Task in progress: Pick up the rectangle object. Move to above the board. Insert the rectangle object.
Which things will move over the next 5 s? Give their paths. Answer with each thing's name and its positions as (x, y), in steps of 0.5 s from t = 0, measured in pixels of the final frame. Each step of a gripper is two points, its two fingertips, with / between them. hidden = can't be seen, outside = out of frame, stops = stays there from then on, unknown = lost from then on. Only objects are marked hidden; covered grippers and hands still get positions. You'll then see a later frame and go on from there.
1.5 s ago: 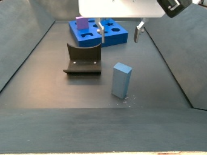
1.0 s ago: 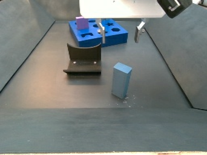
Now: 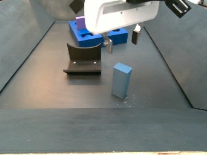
white robot gripper: (110, 54)/(134, 44) (115, 56)/(137, 45) (120, 59)/(140, 45) (121, 52)/(142, 39) (117, 50)/(139, 36) (113, 60)/(136, 43) (111, 72)/(134, 52) (114, 80)/(135, 60) (114, 85)/(134, 66) (116, 85)/(131, 70) (117, 85)/(128, 75)

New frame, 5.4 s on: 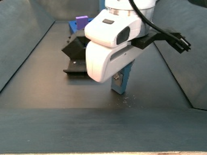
blue rectangular block: (122, 76) (123, 73) (128, 67) (137, 45) (147, 23) (154, 9) hidden hidden hidden (124, 0) (121, 0)
white robot gripper: (118, 85)/(126, 78) (119, 83)/(127, 76) (125, 79)/(132, 71) (134, 57)/(141, 49) (143, 35)/(150, 28) outside outside outside outside outside outside

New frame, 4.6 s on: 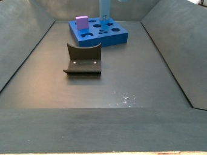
blue rectangular block: (124, 0) (120, 0) (117, 0) (114, 0) (111, 0) hidden hidden hidden hidden hidden hidden

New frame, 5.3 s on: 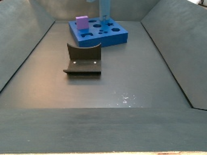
blue rectangular block: (90, 0) (91, 0) (93, 0) (92, 0) (91, 0) (87, 0) (83, 0) (79, 2) (80, 5) (80, 8) (79, 8)
white robot gripper: outside outside outside (92, 1)/(93, 0) (90, 2)/(91, 0) outside (81, 1)/(82, 0) (78, 6)/(79, 3) (79, 9)/(80, 6) (80, 12)/(81, 9) (78, 11)/(79, 9)

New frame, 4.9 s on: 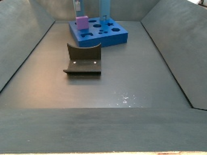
blue rectangular block: (79, 7) (77, 10) (76, 13) (77, 13) (78, 13) (78, 13) (79, 15) (80, 17) stops
white robot gripper: (78, 11)/(79, 8) (76, 13)/(77, 11) (75, 15)/(76, 13) (76, 16)/(77, 13) (77, 16)/(78, 13) (78, 17)/(79, 14) (79, 19)/(79, 16) (80, 22)/(80, 19) (80, 22)/(80, 18) (79, 22)/(79, 18) (79, 23)/(79, 17)

